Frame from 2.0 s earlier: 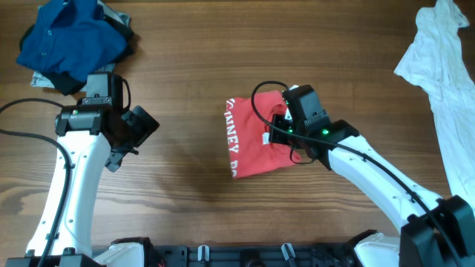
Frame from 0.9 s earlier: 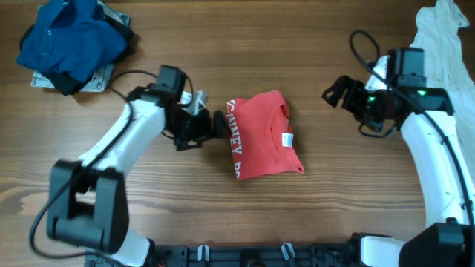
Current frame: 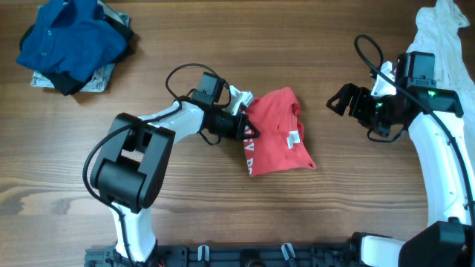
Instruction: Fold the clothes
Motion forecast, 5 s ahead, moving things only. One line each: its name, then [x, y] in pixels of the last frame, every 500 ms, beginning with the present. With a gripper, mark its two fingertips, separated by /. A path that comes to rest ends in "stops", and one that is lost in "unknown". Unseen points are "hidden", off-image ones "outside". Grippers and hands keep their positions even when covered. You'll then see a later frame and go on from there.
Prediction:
red t-shirt with white lettering: [276, 133] [228, 77] [156, 24] [95, 12] [75, 24] [74, 30] [74, 32] [73, 32] stops
robot's left gripper: [258, 135]/[259, 135] [241, 83]/[242, 84] [151, 26]/[152, 26] [89, 13]/[90, 13] [55, 36]/[64, 34] [29, 52]/[65, 39] [28, 4]/[28, 4] [47, 17]/[47, 17] [79, 22]/[81, 22] [58, 0]/outside [126, 115]/[167, 119]
robot's right gripper: [329, 103]/[358, 119] [329, 114]/[356, 128] [329, 126]/[355, 140] [328, 129]/[354, 142] [328, 130]/[354, 144] [328, 132]/[354, 145] [329, 133]/[353, 145] [329, 136]/[353, 147] [329, 137]/[353, 149] [331, 137]/[355, 149] [344, 176]/[377, 181]

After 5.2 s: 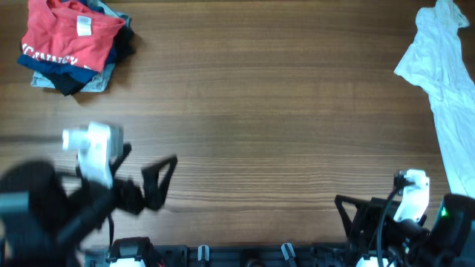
robot's left gripper: [132, 146]/[174, 158] [132, 211]/[178, 235] [133, 211]/[178, 235] [133, 212]/[178, 235] [133, 212]/[178, 235] [133, 212]/[178, 235] [133, 212]/[178, 235] [133, 212]/[178, 235] [133, 168]/[173, 181] [131, 143]/[161, 139] [134, 143]/[169, 143]
robot's right gripper: [339, 197]/[371, 199] [337, 207]/[373, 208] [338, 207]/[373, 208] [342, 201]/[378, 203] [331, 151]/[368, 141] [327, 142]/[363, 133] stops

